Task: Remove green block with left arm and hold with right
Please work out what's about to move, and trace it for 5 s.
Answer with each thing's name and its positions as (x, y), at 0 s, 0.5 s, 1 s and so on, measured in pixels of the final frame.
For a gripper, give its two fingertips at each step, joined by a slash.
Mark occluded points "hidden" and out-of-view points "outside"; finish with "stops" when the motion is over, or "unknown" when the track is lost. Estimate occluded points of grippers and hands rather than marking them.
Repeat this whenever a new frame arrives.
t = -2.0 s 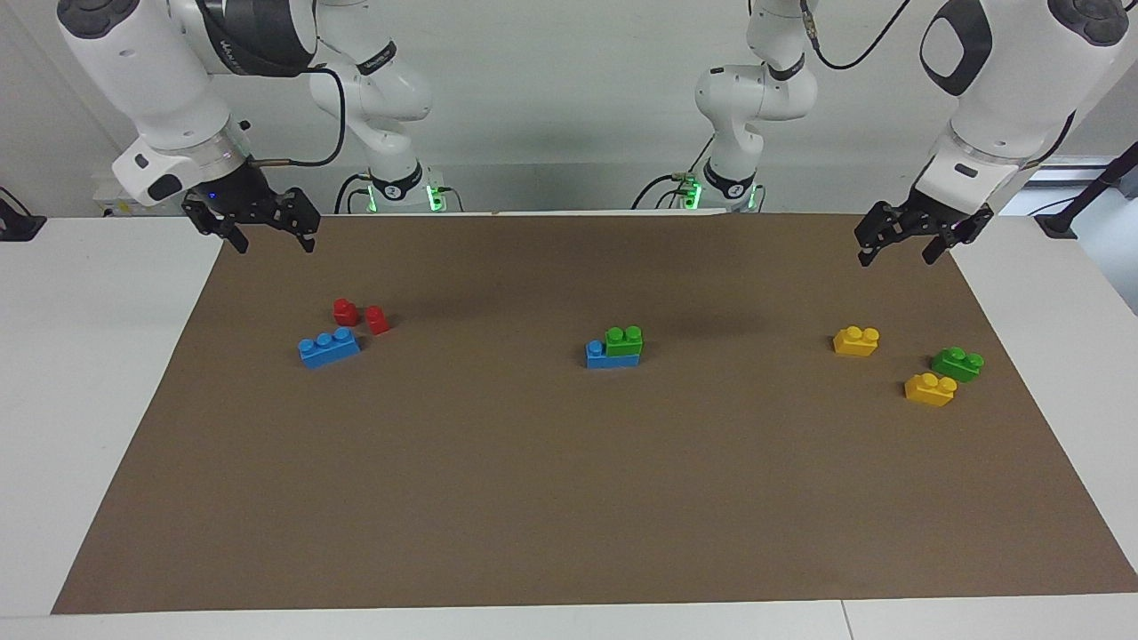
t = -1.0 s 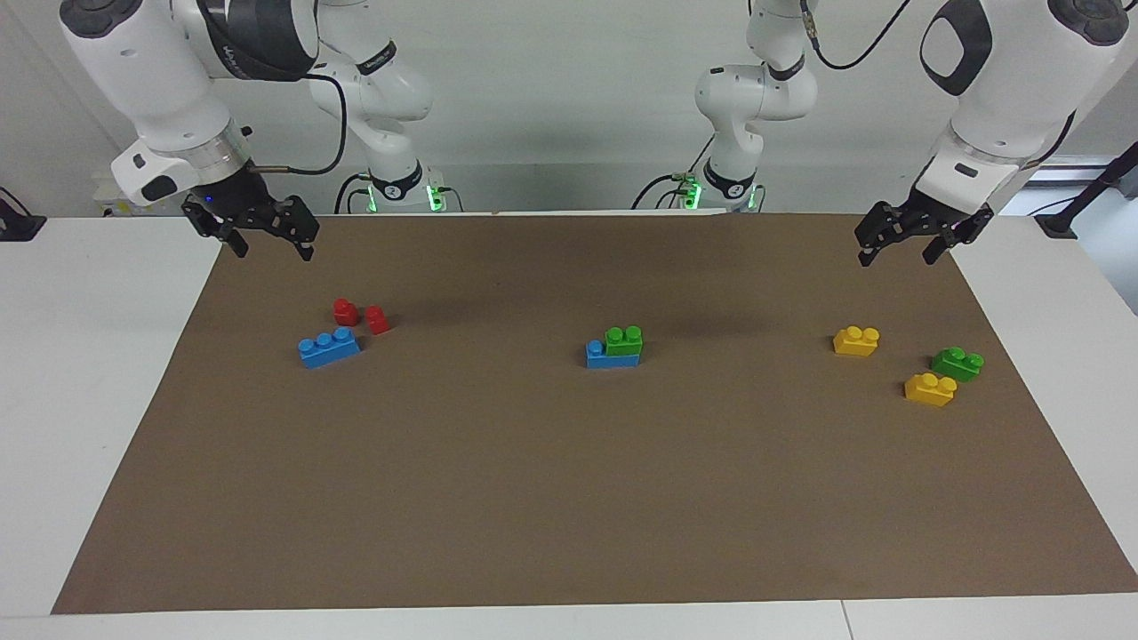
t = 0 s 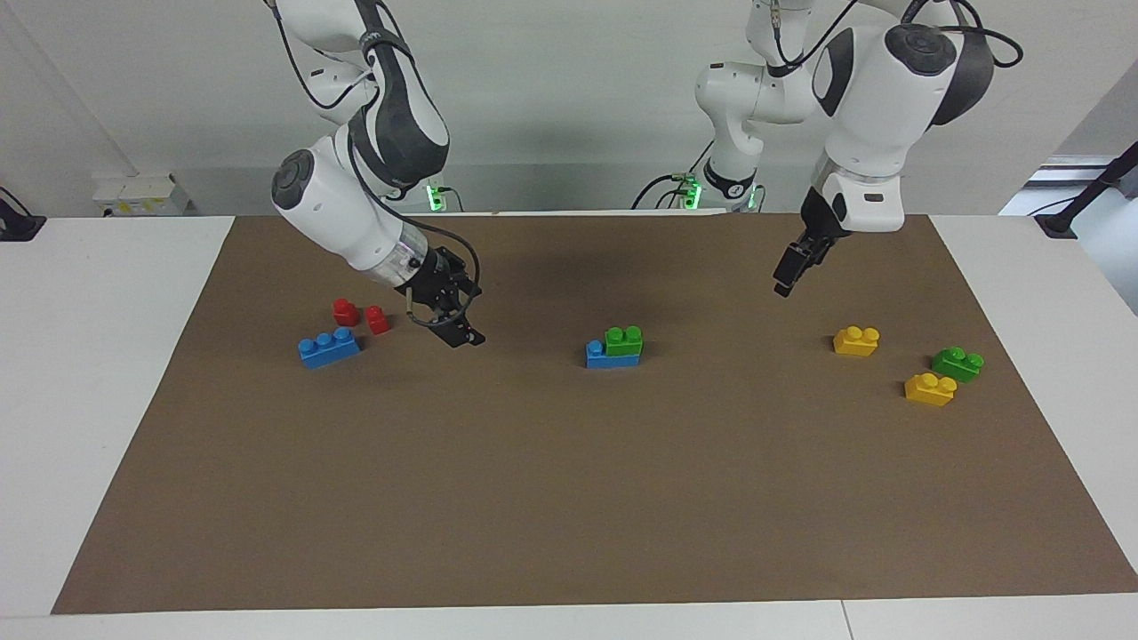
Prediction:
green block: (624, 340) (624, 340) (624, 340) (624, 340) (624, 339) (621, 338) (621, 338) (636, 332) (665, 321) (746, 328) (823, 342)
long blue block: (612, 356) (612, 356) (612, 356) (612, 356) (612, 355) (612, 353) (612, 352) (612, 351) (612, 351) (540, 356) (410, 368)
robot's left gripper: (789, 292)/(818, 263) (713, 306)/(716, 269) (670, 332)/(656, 293) (651, 352)/(633, 315) (630, 355)/(614, 318) (636, 358)/(620, 322) (635, 355)/(623, 325) (631, 348)/(626, 334) (661, 335)/(655, 321) (759, 343)/(755, 328) (842, 357)/(839, 342)
robot's right gripper: (476, 296)/(479, 340) (523, 314)/(524, 357) (568, 332)/(570, 371) (583, 335)/(585, 373) (593, 339)/(596, 370) (595, 352)/(595, 366) (595, 352)/(595, 366) (594, 352)/(595, 366) (594, 353)/(595, 367) (537, 361)/(539, 377) (375, 371)/(372, 388)

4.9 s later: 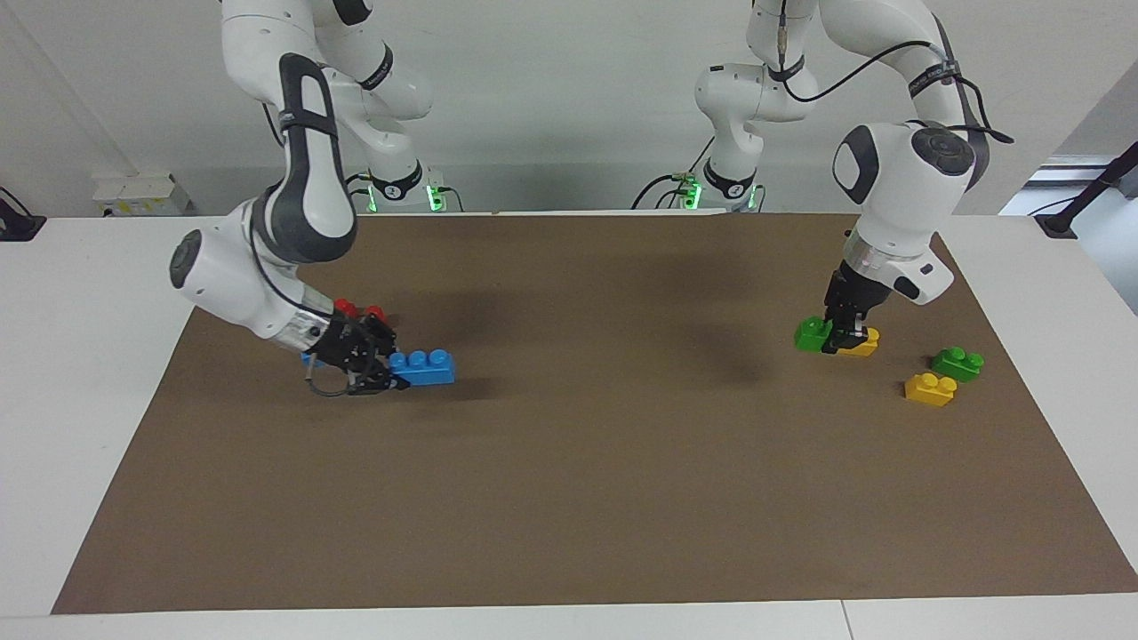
green block: (816, 334) (843, 366) (843, 391) (844, 400) stops
long blue block: (421, 368) (378, 371) (373, 380) stops
robot's left gripper: (831, 351)/(828, 336) (860, 385)/(859, 370) (856, 409)/(856, 394) (858, 418)/(858, 403) (864, 429)/(866, 394) (873, 407)/(882, 370) (878, 348)/(908, 321) (878, 279)/(924, 266) (865, 238)/(920, 233) (862, 230)/(917, 226) (861, 229)/(918, 225)
robot's right gripper: (408, 368)/(406, 386) (368, 370)/(364, 386) (363, 379)/(360, 395) (364, 382)/(361, 398) (361, 373)/(355, 406) (327, 355)/(331, 396) (288, 296)/(325, 316) (272, 248)/(326, 251) (258, 247)/(319, 250) (251, 258)/(312, 260) (246, 257)/(308, 260)

